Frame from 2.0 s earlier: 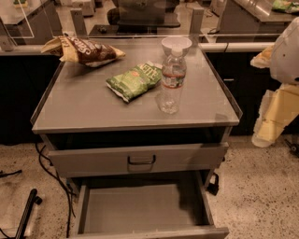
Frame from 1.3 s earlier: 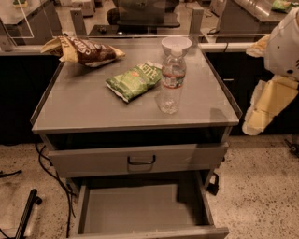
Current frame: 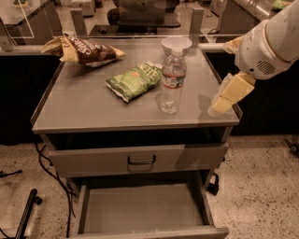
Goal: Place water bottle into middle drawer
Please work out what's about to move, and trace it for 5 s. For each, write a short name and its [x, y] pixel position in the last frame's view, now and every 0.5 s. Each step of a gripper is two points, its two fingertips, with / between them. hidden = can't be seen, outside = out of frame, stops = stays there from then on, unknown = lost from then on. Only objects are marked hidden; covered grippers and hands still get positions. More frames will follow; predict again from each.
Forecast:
robot gripper with yellow fingers: [212, 114]/[221, 46] [205, 111]/[215, 42] [199, 108]/[209, 38] [194, 105]/[203, 38] [188, 104]/[195, 43] [182, 105]/[191, 45] [176, 104]/[186, 45] [171, 102]/[181, 45] [169, 102]/[179, 46] [166, 100]/[176, 50] [165, 93]/[172, 60]

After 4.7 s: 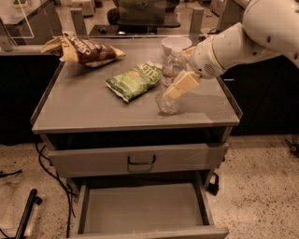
clear plastic water bottle: [173, 81] [172, 78] [172, 77] [172, 77] [173, 75] [176, 70] [177, 68] [181, 81] [185, 98] [190, 120] [192, 148]
robot gripper with yellow fingers: [165, 98]/[175, 53] [165, 90]/[171, 64] [164, 87]/[170, 68] [165, 86]/[170, 67] [166, 85]/[171, 65] [169, 81]/[175, 59] [169, 79]/[176, 57] [173, 93]/[181, 70] [177, 110]/[185, 87] [181, 132]/[190, 109] [183, 160]/[192, 137]

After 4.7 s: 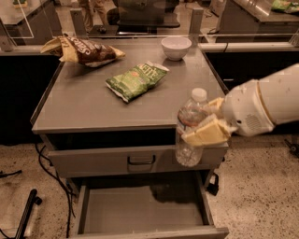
clear plastic water bottle: [192, 128] [191, 159] [190, 171] [189, 175] [184, 183] [177, 193] [172, 197] [170, 200] [168, 201] [167, 202] [166, 203]
robot gripper with yellow fingers: [182, 140]/[192, 117] [183, 170]/[192, 148] [183, 183]/[191, 160] [181, 188]/[189, 164] [177, 196]/[183, 172] [170, 204]/[176, 181] [167, 209]/[172, 186] [165, 212]/[169, 189] [163, 212]/[167, 190] [162, 213]/[166, 191] [161, 213]/[165, 192]

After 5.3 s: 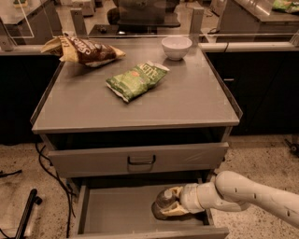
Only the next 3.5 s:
robot gripper with yellow fingers: [160, 213]/[164, 193] [160, 213]/[164, 193] [159, 213]/[163, 193] [159, 213]/[163, 194] [159, 213]/[164, 193] [159, 213]/[164, 193] [160, 214]/[164, 191] [165, 230]/[164, 180]

